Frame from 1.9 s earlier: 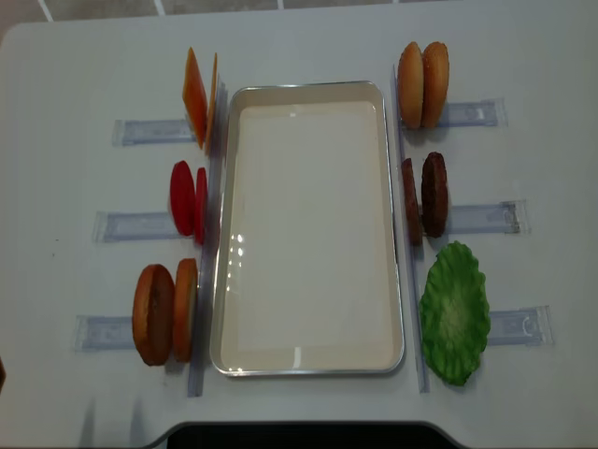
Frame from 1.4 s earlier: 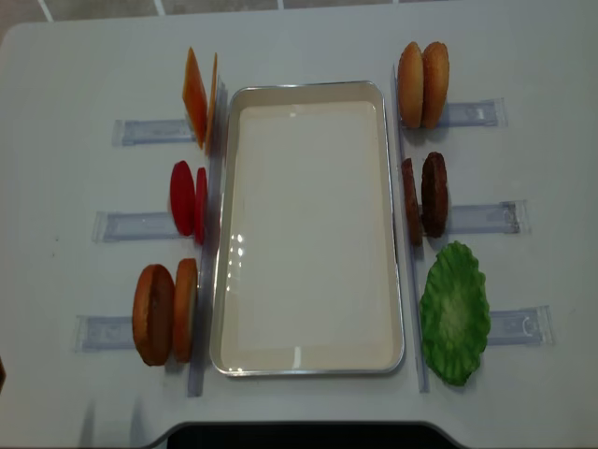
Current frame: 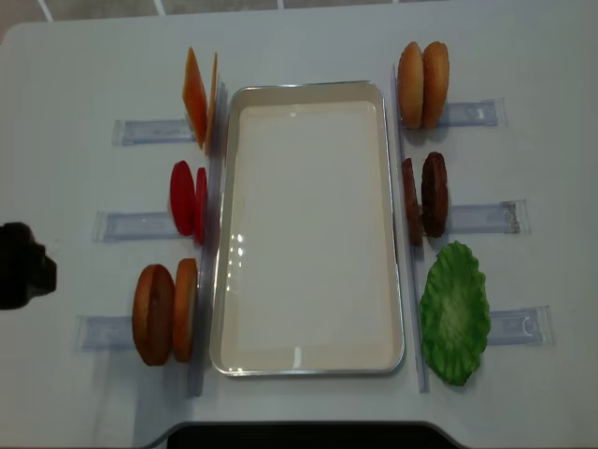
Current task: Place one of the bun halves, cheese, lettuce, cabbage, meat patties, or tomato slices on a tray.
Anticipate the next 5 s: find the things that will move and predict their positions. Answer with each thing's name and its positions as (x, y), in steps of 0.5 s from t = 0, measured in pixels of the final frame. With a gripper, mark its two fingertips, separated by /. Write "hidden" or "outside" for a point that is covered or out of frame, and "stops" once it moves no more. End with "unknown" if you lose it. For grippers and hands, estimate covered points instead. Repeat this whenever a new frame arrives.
bun half with pale cut face: (185, 311) (185, 311) (185, 311) (185, 311) (185, 311) (185, 311) (185, 311) (185, 311) (184, 311) (184, 303) (208, 274)
black gripper: (54, 288)/(23, 305) (84, 266)/(42, 275) (110, 247)/(59, 252) (140, 249)/(88, 258) (184, 272)/(129, 278) (204, 287)/(149, 291) (210, 295)/(159, 298) (214, 303)/(167, 303) (204, 305)/(171, 303) (192, 296)/(170, 293) (210, 267)/(188, 267)

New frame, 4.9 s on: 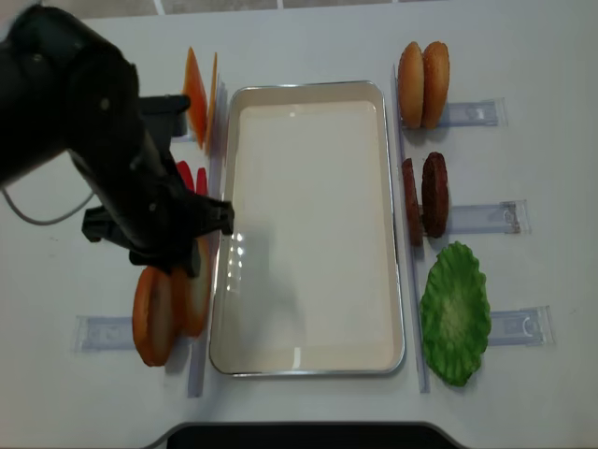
bun half with pale cut face: (191, 283) (262, 246) (289, 238) (303, 250) (308, 253) (317, 258) (317, 262) (311, 269) (305, 278) stops
black gripper: (194, 276)/(171, 273) (259, 241)/(241, 249) (285, 232)/(269, 243) (299, 242)/(283, 253) (304, 244)/(289, 255) (313, 248)/(298, 259) (317, 253)/(295, 266) (309, 260)/(276, 275) (291, 258)/(249, 268) (268, 221)/(223, 225) (176, 225)/(126, 227)

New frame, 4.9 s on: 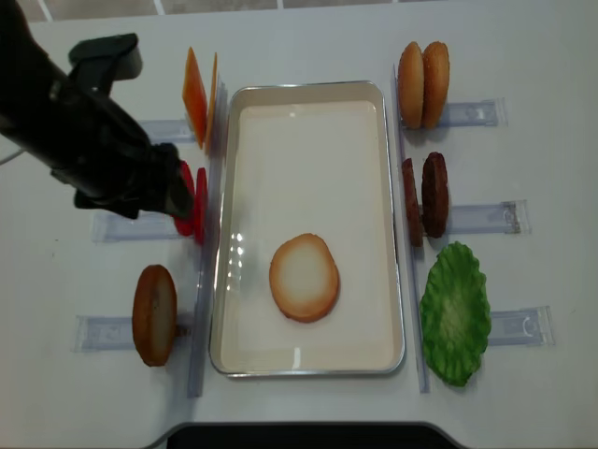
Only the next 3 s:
black gripper: (189, 216)/(136, 217) (134, 252)/(93, 260) (80, 287)/(50, 303) (44, 322)/(21, 346) (32, 353)/(12, 384) (17, 355)/(0, 384) (17, 355)/(0, 384)

